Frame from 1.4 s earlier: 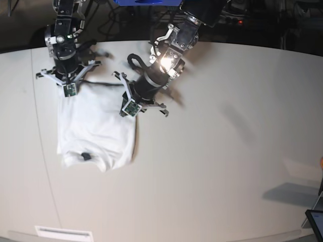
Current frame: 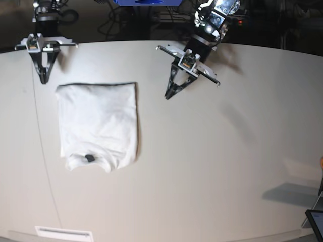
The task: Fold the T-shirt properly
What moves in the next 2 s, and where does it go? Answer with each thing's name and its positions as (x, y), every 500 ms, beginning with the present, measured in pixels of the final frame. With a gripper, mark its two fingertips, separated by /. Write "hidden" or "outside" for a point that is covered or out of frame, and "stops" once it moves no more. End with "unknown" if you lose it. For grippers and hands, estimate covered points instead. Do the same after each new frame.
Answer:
robot's left gripper: (168, 97)/(168, 96) (172, 43)/(172, 42) (167, 8)/(167, 8) (172, 4)/(172, 4) (182, 15)/(182, 15)
robot's right gripper: (43, 83)/(43, 83) (39, 33)/(39, 33) (60, 11)/(60, 11) (89, 9)/(89, 9) (87, 21)/(87, 21)

